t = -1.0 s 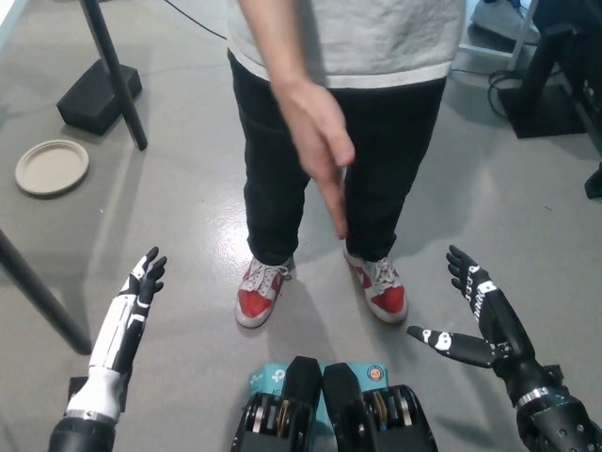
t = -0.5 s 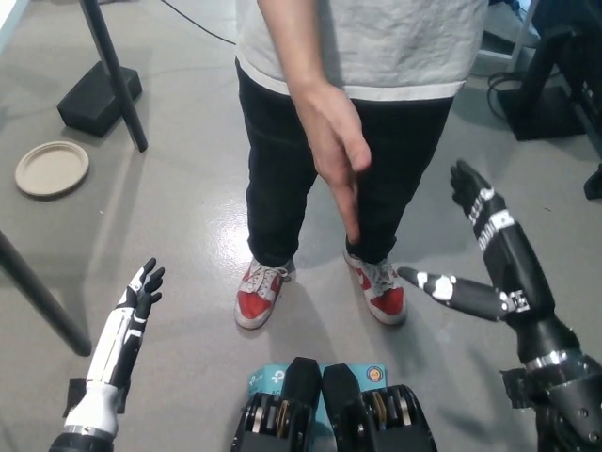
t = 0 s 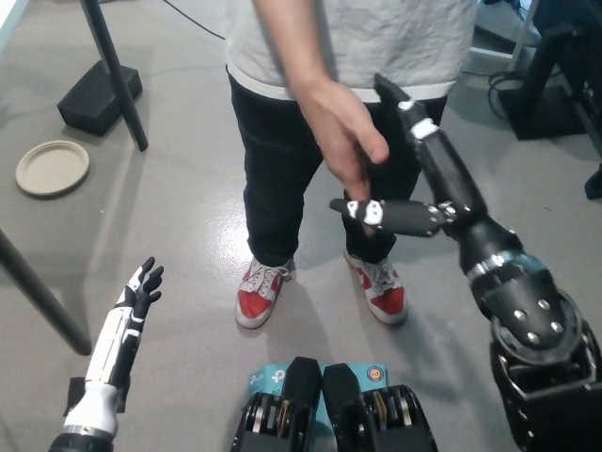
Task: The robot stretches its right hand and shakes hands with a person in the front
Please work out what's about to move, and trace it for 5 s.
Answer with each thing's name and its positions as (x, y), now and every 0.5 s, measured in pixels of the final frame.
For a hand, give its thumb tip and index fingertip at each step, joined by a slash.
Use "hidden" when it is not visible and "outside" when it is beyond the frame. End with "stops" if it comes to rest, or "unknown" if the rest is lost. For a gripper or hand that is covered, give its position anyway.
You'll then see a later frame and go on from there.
left robot hand: (158, 280)/(151, 259) (158, 277)/(151, 257) (159, 271)/(152, 250) (159, 268)/(152, 247) (160, 268)/(153, 248) (161, 262)/(154, 242) (161, 259)/(154, 238) (162, 252)/(156, 231) (162, 250)/(156, 229) (163, 242)/(156, 221) (162, 241)/(156, 218)
right robot hand: (332, 204)/(376, 75) (312, 175)/(345, 64) (311, 124)/(343, 39) (330, 90)/(359, 18) (339, 71)/(383, 10) (318, 80)/(348, 8) (309, 129)/(333, 71) (291, 91)/(317, 19) (301, 60)/(340, 1) (302, 63)/(339, 20) (313, 158)/(330, 95)
human hand: (381, 157)/(371, 234) (419, 113)/(400, 164) (417, 90)/(412, 127) (428, 80)/(426, 110) (465, 77)/(442, 116) (429, 65)/(423, 97) (382, 91)/(396, 125) (388, 54)/(388, 75) (436, 35)/(421, 61) (420, 21)/(412, 52) (385, 87)/(400, 124)

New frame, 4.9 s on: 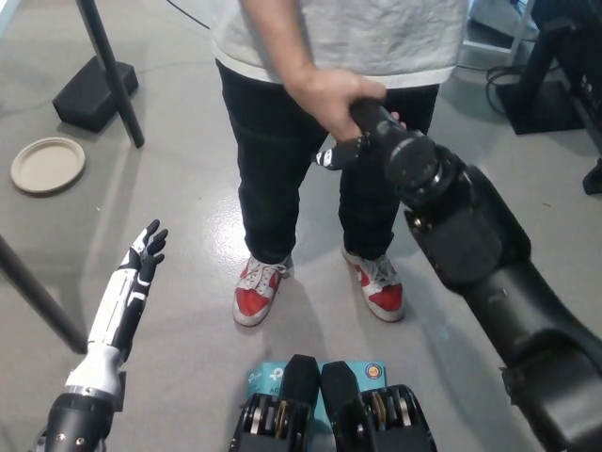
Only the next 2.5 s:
left robot hand: (163, 242)/(156, 221) (159, 239)/(156, 204) (159, 243)/(156, 208) (159, 250)/(155, 215) (164, 264)/(155, 227) (170, 267)/(156, 228)
right robot hand: (314, 158)/(331, 98) (309, 155)/(325, 83) (380, 196)/(407, 83) (417, 273)/(452, 184) (411, 301)/(443, 224) (407, 316)/(434, 236)
human hand: (384, 92)/(403, 126) (391, 67)/(388, 118) (318, 53)/(316, 157) (233, 96)/(228, 160) (97, 102)/(76, 123) outside

